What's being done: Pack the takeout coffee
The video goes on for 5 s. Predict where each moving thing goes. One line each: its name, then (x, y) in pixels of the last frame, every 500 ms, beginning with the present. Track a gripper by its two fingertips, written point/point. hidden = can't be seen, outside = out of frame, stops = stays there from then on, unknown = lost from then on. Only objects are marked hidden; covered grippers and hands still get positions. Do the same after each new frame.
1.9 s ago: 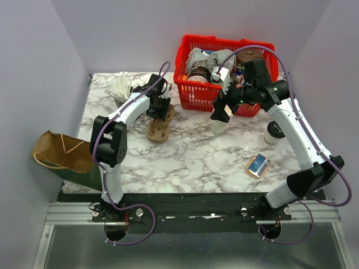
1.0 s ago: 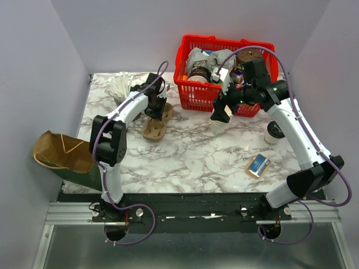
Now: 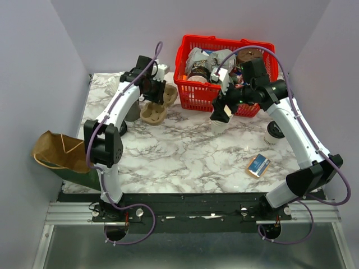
brown pulp cup carrier: (159, 105) (155, 106) (152, 110) (153, 115) (153, 127) (153, 132) (155, 131) (154, 130) stops
robot's left gripper: (157, 101)/(161, 102) (148, 103)/(152, 104) (154, 108)/(158, 109) (153, 109)/(156, 111) (153, 125)/(157, 125) (151, 129)/(154, 128) (152, 128)/(155, 127) stops
robot's right gripper: (210, 118)/(217, 102) (210, 118)/(217, 102) (211, 118)/(217, 102) (208, 118)/(214, 102) (177, 122)/(184, 114) (167, 126)/(174, 122) (163, 132)/(171, 131) (160, 129)/(168, 129) (158, 126)/(166, 127) stops

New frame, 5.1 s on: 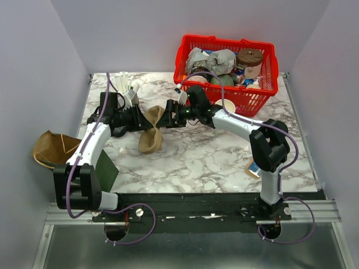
brown pulp cup carrier: (152, 129) (151, 130) (145, 137) (143, 139) (143, 139) (143, 139) (145, 138) (146, 138) (148, 136) (159, 132) (158, 128)
robot's left gripper: (150, 127)/(153, 125) (149, 127)/(152, 125) (152, 120)/(152, 120) (145, 125)/(152, 125) (141, 130)/(147, 137) (140, 128)/(146, 135) (125, 129)/(132, 133) (118, 138)/(124, 143) (124, 131)/(130, 136) (140, 126)/(146, 131) (144, 117)/(152, 123)
robot's right gripper: (157, 125)/(167, 127) (157, 126)/(167, 128) (162, 134)/(173, 137) (163, 133)/(173, 133) (168, 128)/(175, 121) (174, 127)/(180, 115) (170, 129)/(176, 120) (166, 130)/(172, 121) (169, 141)/(175, 132) (170, 148)/(176, 138) (161, 151)/(167, 142)

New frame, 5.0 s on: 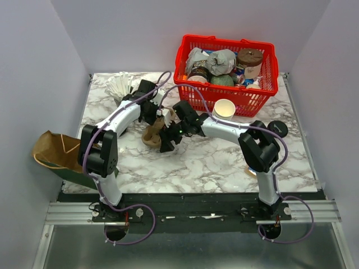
robot's left gripper: (143, 117)/(152, 123) (149, 118)/(158, 123) (154, 123)/(162, 128) (155, 121)/(162, 125) (156, 120)/(162, 124) (157, 121)/(163, 125) (157, 124)/(163, 128) (158, 125)/(161, 127) stops
robot's right gripper: (160, 152)/(165, 142) (172, 140)/(176, 128) (193, 119)/(199, 102) (194, 122)/(200, 107) (194, 122)/(201, 107) (194, 121)/(201, 108) (194, 121)/(201, 108) (193, 123)/(200, 110) stops

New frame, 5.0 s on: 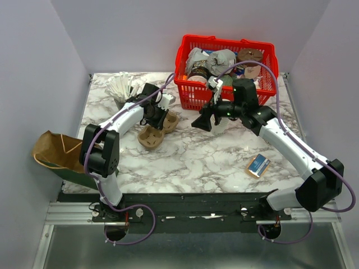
brown pulp cup carrier: (158, 129) (154, 126) (153, 124) (152, 124) (151, 124) (150, 124) (150, 123) (148, 124) (150, 130) (152, 133) (152, 133)
robot's left gripper: (159, 126)/(161, 128) (152, 120)/(155, 121) (151, 120)/(154, 120) (150, 120)/(153, 119) (150, 121)/(152, 120) (149, 120)/(151, 119) (148, 120)/(150, 119) (145, 121)/(148, 120) (147, 118)/(147, 118) (142, 123)/(146, 123) (140, 131)/(146, 131)
robot's right gripper: (192, 124)/(199, 112) (177, 129)/(183, 121) (163, 121)/(171, 118) (159, 119)/(167, 117) (156, 121)/(166, 118) (154, 120)/(164, 117) (153, 121)/(164, 116) (153, 121)/(163, 115) (165, 128)/(178, 124) (163, 130)/(174, 126) (158, 135)/(164, 129)

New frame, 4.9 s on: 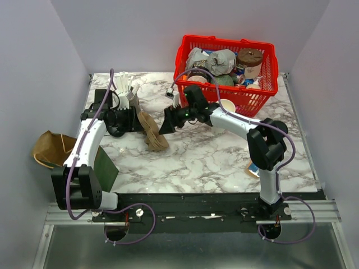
robot's left gripper: (138, 130)/(144, 129) (144, 135)/(150, 134) (144, 135)/(150, 134) (145, 135)/(151, 134) (145, 135)/(151, 134) (147, 134)/(153, 132) (148, 134)/(153, 133) (148, 135)/(153, 133) (148, 135)/(153, 133) (149, 135)/(153, 134) (149, 142)/(153, 141)
robot's right gripper: (159, 134)/(165, 128) (155, 139)/(160, 134) (153, 139)/(158, 136) (154, 140)/(158, 138) (153, 140)/(157, 138) (154, 139)/(156, 138) (154, 139)/(156, 138) (156, 138)/(158, 137) (157, 137)/(159, 136) (158, 135)/(161, 134) (161, 123)/(163, 122)

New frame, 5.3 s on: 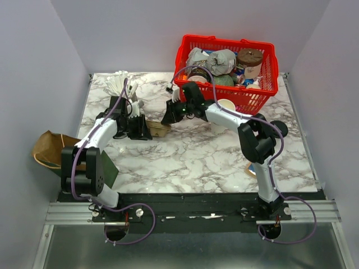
brown pulp cup carrier: (153, 128) (154, 134) (148, 143) (150, 144) (154, 140) (157, 137) stops
robot's left gripper: (148, 138)/(152, 138) (146, 131)/(151, 131) (147, 132)/(152, 132) (147, 140)/(151, 140) (133, 143)/(137, 144) (142, 132)/(146, 134) (141, 129)/(148, 131) (148, 136)/(155, 136) (149, 138)/(156, 137) stops
robot's right gripper: (162, 123)/(163, 122) (157, 135)/(157, 135) (160, 139)/(160, 139) (162, 137)/(165, 133) (164, 135)/(166, 130) (168, 153)/(170, 147) (165, 139)/(171, 133) (158, 143)/(164, 140) (156, 144)/(161, 142) (157, 143)/(159, 142) (158, 142)/(158, 142)

